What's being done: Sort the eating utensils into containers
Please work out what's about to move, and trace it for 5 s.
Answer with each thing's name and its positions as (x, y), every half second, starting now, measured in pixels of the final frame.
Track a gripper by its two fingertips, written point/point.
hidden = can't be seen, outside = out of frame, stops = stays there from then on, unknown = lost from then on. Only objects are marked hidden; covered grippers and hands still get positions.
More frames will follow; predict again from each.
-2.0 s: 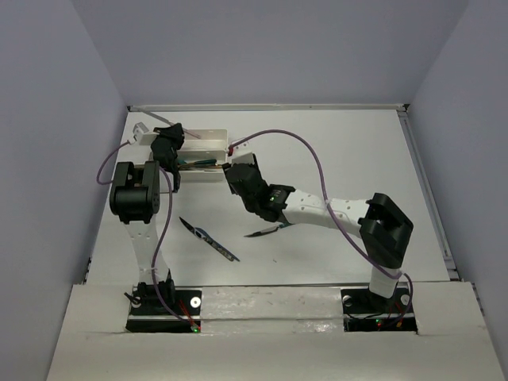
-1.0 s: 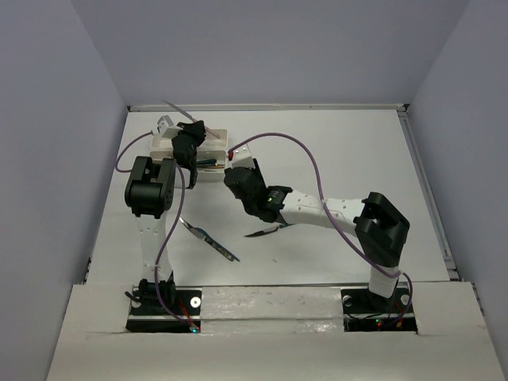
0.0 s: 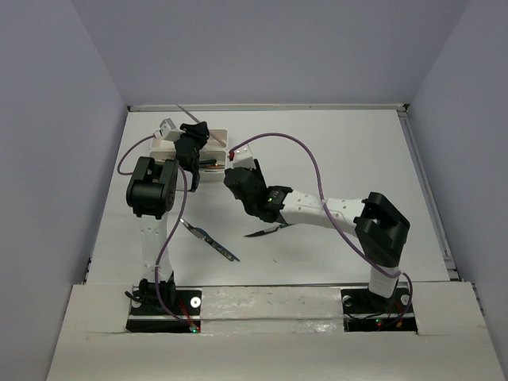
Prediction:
pink-handled steel knife: (201, 125) (193, 141) stops
dark-handled steel knife: (207, 240) (207, 240) (207, 240) (207, 240) (207, 240) (206, 241) (202, 248) (196, 260) (197, 260) hidden hidden
robot's left gripper: (202, 125)/(205, 121) (194, 118)/(198, 113) (161, 107)/(167, 103) (140, 115)/(158, 116) (137, 141)/(160, 143) (139, 142)/(162, 145) (140, 143)/(163, 146) (140, 144)/(163, 147) (139, 144)/(162, 147) (134, 145)/(158, 147) (125, 146)/(151, 147)
robot's right gripper: (239, 179)/(252, 175) (241, 180)/(254, 175) (229, 199)/(240, 192) (216, 243)/(224, 235) (210, 255)/(217, 247) (210, 250)/(217, 242) (212, 260)/(215, 256) (209, 269)/(216, 260) (208, 262)/(208, 262) (223, 255)/(223, 255) (219, 215)/(219, 215)

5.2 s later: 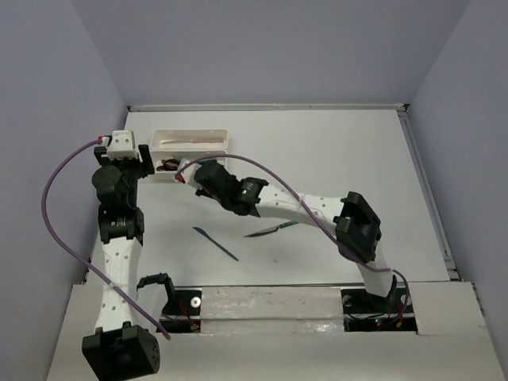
dark-handled steel knife: hidden (186, 130) (182, 113) (188, 127) (195, 142) stops
blue plastic knife: (215, 243) (215, 243) (215, 243) (215, 243) (215, 243) (215, 243) (215, 243) (215, 243) (215, 243) (215, 243) (198, 125)
robot's right gripper: (217, 179)/(217, 179) (200, 133)/(200, 133) (191, 116)/(191, 116) (197, 137)/(197, 137) (201, 140)/(202, 135) (201, 144)/(206, 130) (183, 209)/(196, 186) (216, 252)/(225, 238) (219, 252)/(219, 252) (227, 238)/(227, 238) (211, 147)/(211, 147)

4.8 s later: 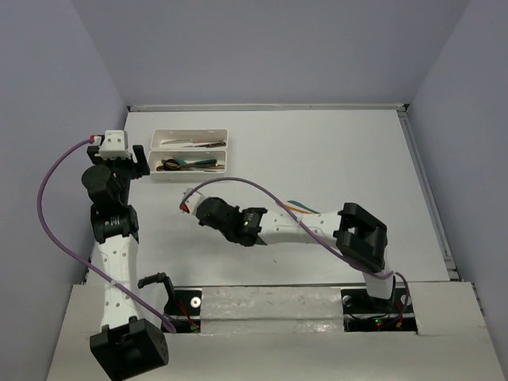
blue plastic knife: hidden (195, 126) (188, 132) (192, 137) hidden (198, 145) (198, 145) (198, 145) (198, 145) (198, 145) hidden
green-handled steel knife: hidden (279, 227) (279, 227) (279, 227) (279, 227) (279, 227) (279, 226) (280, 222) hidden hidden (188, 129)
robot's right gripper: (221, 206)/(221, 206) (208, 119)/(208, 119) (195, 132)/(195, 132) (201, 140)/(201, 140) (203, 141)/(207, 130) (225, 149)/(236, 133) (285, 234)/(289, 219) (288, 233)/(291, 219) (286, 216)/(286, 216) (267, 188)/(267, 188) (202, 126)/(202, 126)

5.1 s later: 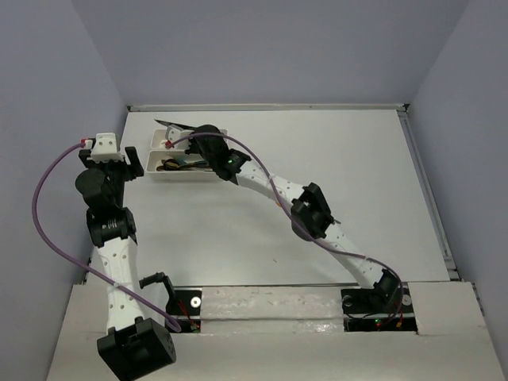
green-handled steel knife: (188, 129) (195, 133) (196, 141) stops
orange plastic knife: (302, 211) (302, 211) (302, 211) (302, 211) (302, 211) (302, 211) (302, 211) (301, 212) (299, 214) (296, 225) (293, 231)
robot's right gripper: (201, 129)/(201, 129) (203, 135)/(203, 135) (204, 140)/(205, 137) (203, 144)/(210, 133) (266, 150)/(283, 138) (298, 207)/(308, 201) (298, 209)/(306, 204) (296, 214)/(304, 210) (293, 217)/(298, 214) (293, 230)/(299, 227) (300, 234)/(300, 234)

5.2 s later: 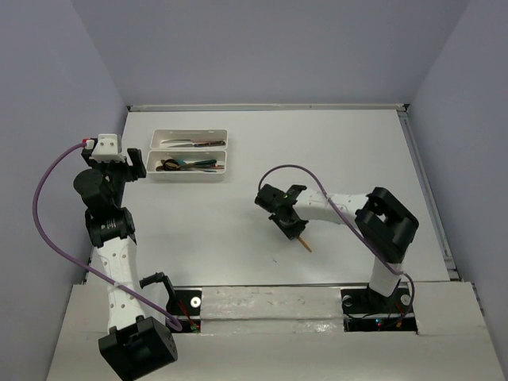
orange plastic knife: (292, 233) hidden hidden (199, 130) (203, 136) (199, 139) stops
teal plastic knife: hidden (314, 211) (314, 211) (314, 211) (314, 211) hidden hidden (314, 211) (313, 212) (310, 212) (300, 205)
robot's left gripper: (112, 149)/(139, 149) (108, 150)/(136, 149) (103, 152)/(131, 149) (102, 152)/(129, 150) (103, 152)/(130, 150) (104, 152)/(131, 150) (105, 152)/(132, 150) (109, 151)/(136, 150) stops
robot's right gripper: (297, 234)/(297, 234) (250, 163)/(250, 163) (202, 139)/(202, 139) (204, 129)/(204, 129) (207, 138)/(207, 138) (204, 139)/(208, 131) (222, 152)/(234, 135) (298, 202)/(317, 190) (307, 221)/(324, 210) (313, 216)/(314, 215) (305, 209)/(305, 209)

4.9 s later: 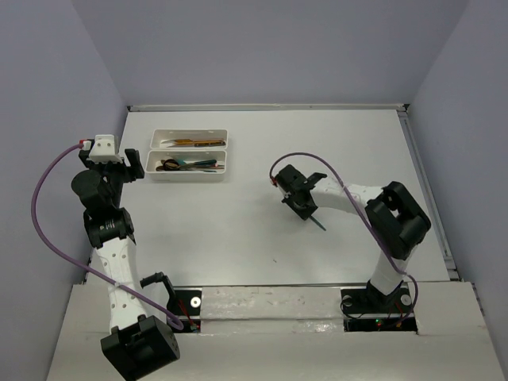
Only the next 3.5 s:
teal plastic knife: (305, 212) (253, 152) (212, 121) (205, 139) (198, 145) stops
robot's left gripper: (110, 150)/(137, 150) (108, 151)/(135, 150) (107, 151)/(134, 151) (107, 151)/(134, 150) (107, 151)/(134, 150) (110, 152)/(137, 152) (112, 159)/(141, 162) unknown
robot's right gripper: (308, 213)/(308, 213) (255, 147)/(255, 147) (209, 126)/(209, 126) (210, 140)/(210, 140) (206, 145)/(215, 132) (250, 140)/(274, 128) (350, 183)/(373, 193) unknown

